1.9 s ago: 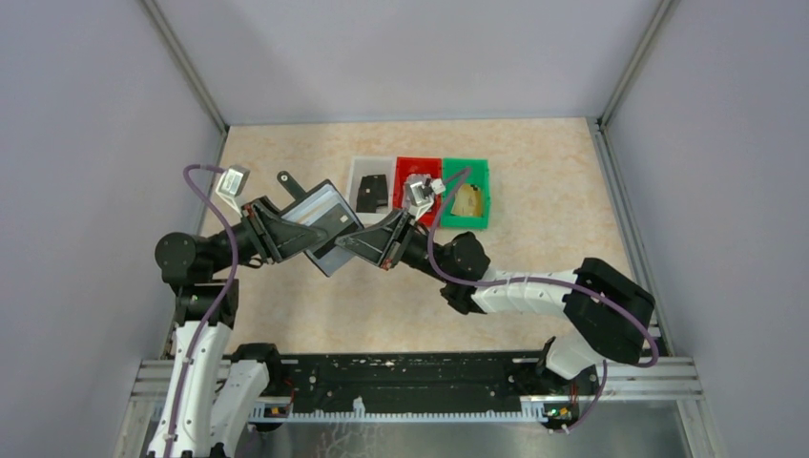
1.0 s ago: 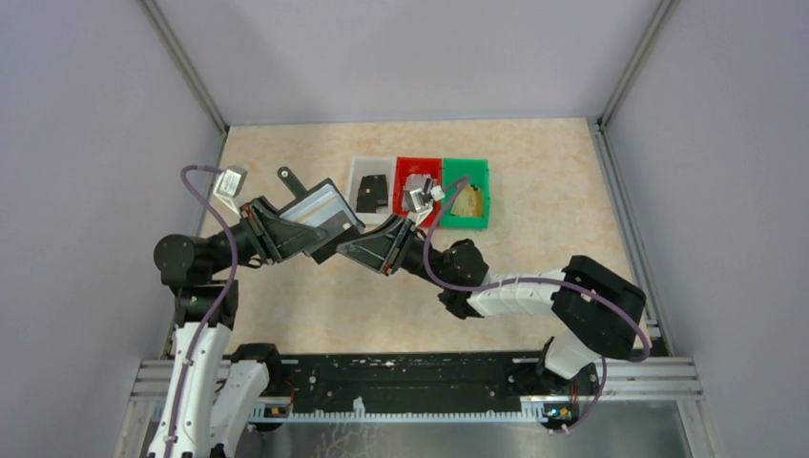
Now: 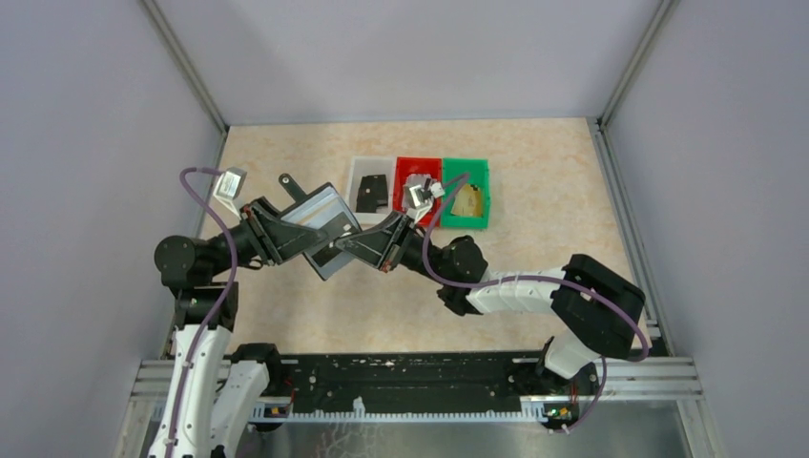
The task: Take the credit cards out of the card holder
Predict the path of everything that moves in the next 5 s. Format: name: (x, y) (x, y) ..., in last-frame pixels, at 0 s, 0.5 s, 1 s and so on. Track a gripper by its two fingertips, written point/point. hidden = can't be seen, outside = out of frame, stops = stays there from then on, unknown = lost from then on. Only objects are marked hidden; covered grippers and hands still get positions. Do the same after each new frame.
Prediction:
black credit card: (329, 237) (337, 248) (380, 246) (444, 188) (404, 184) (370, 182) (371, 187) stops
robot's right gripper: (335, 240)/(335, 240) (342, 249)/(342, 249) (386, 248)/(386, 248) (449, 192)/(450, 192) (406, 180)/(407, 180) (367, 181)/(368, 181) (360, 186)/(370, 186) (364, 158)/(388, 153) (372, 189)/(391, 177) (366, 219)/(372, 201) (357, 246)/(355, 228)

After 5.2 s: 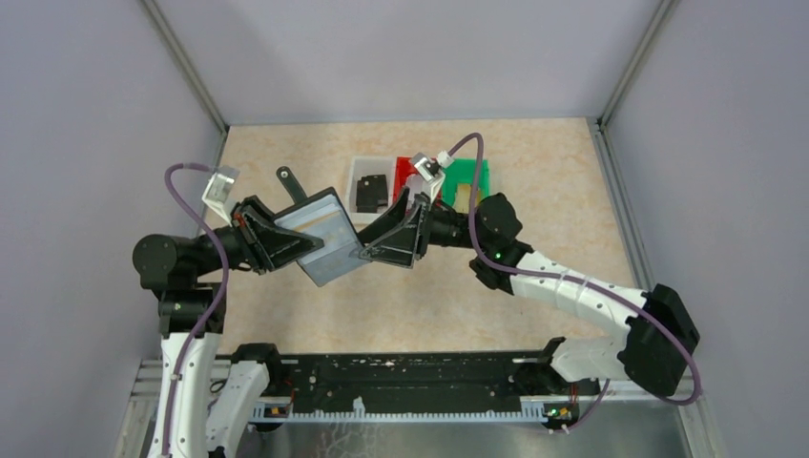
black card holder: (325, 235) (327, 240) (329, 244) (330, 247) (331, 250) (331, 249) (329, 237) (327, 230) (326, 229) (324, 226) (326, 235)
silver credit card: hidden hidden hidden hidden (326, 242) (326, 240) (324, 230) (324, 224) (323, 223) (322, 222) (323, 229)
robot's left gripper: (323, 233)/(322, 237) (322, 232)/(322, 235) (323, 225)/(322, 234) (321, 226)/(322, 233) (321, 228)/(322, 231) (324, 234)/(324, 235) (321, 221)/(321, 222) stops
robot's right gripper: (358, 253)/(354, 238) (339, 254)/(338, 253) (343, 256)/(343, 255) (344, 260)/(345, 258) (344, 261)/(345, 259) (372, 242)/(381, 225) (364, 241)/(366, 227) (340, 246)/(340, 239) (332, 239)/(331, 237) (327, 233)/(327, 233) (332, 243)/(332, 243)

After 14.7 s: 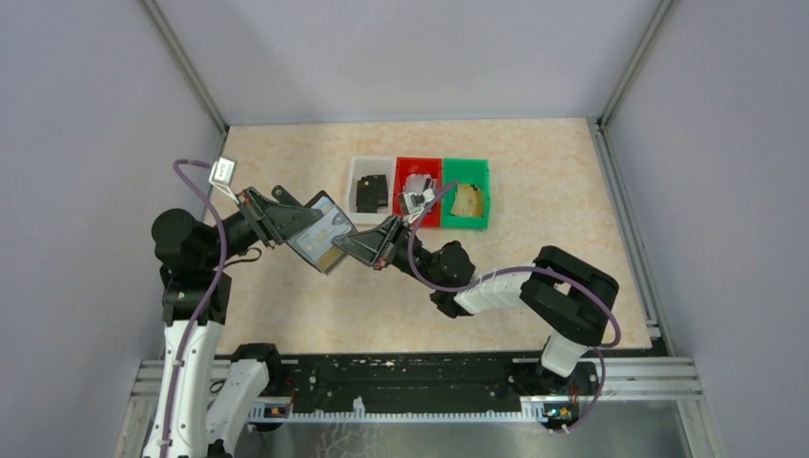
black card holder: (321, 232) (322, 227) (322, 224) (320, 219) (321, 222) (319, 217) (318, 213) (321, 217) (327, 230) (332, 242) (338, 254)
silver credit card: (322, 229) (324, 226) (324, 224) (321, 220) (323, 224) (329, 231) (349, 233) (372, 228) (382, 219) (393, 211) (404, 203)
robot's left gripper: (321, 211)/(321, 211) (321, 204)/(321, 204) (318, 200)/(318, 199) (316, 195)/(316, 195) (316, 194)/(316, 194) (311, 188)/(311, 188) (311, 187)/(311, 187) (305, 181)/(306, 181) (305, 185)/(306, 186) (313, 202)/(314, 203) (324, 224)/(325, 225)
robot's right gripper: (333, 239)/(332, 239) (334, 235)/(334, 235) (335, 234)/(334, 234) (331, 229)/(331, 229) (332, 232)/(332, 232) (336, 243)/(336, 243) (359, 244)/(358, 244) (402, 222)/(402, 222) (422, 190)/(422, 190) (408, 184)/(408, 184) (417, 193)/(420, 193)

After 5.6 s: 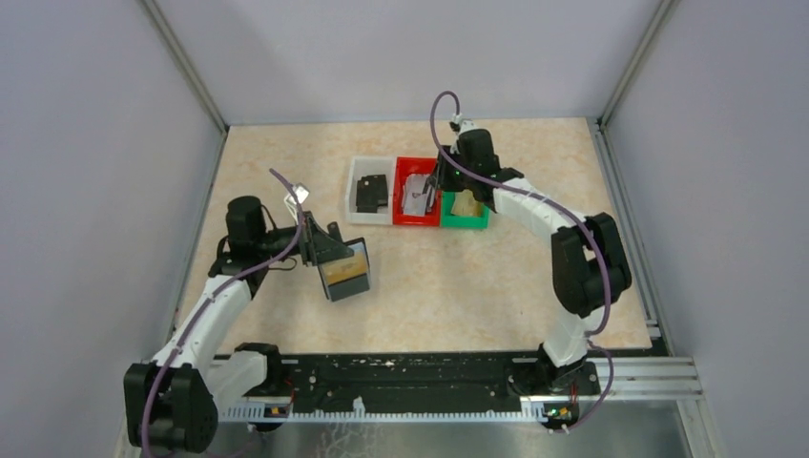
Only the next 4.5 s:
black card holder: (344, 268) (366, 291) (357, 282) stops
robot's left gripper: (353, 250)/(353, 251) (379, 275)/(379, 275) (372, 263)/(373, 264) (363, 263)/(366, 284) (358, 271)/(358, 289) (326, 231)/(336, 252) (292, 205)/(312, 216) (278, 203)/(300, 206) (282, 208)/(303, 210) (288, 217)/(307, 219)
robot's right gripper: (428, 181)/(436, 181) (413, 209)/(418, 209) (409, 221)/(413, 221) (408, 211)/(411, 211) (413, 223)/(415, 223) (416, 215)/(417, 215) (414, 205)/(417, 205) (413, 216)/(415, 216) (413, 211)/(415, 211) (413, 201)/(426, 201)

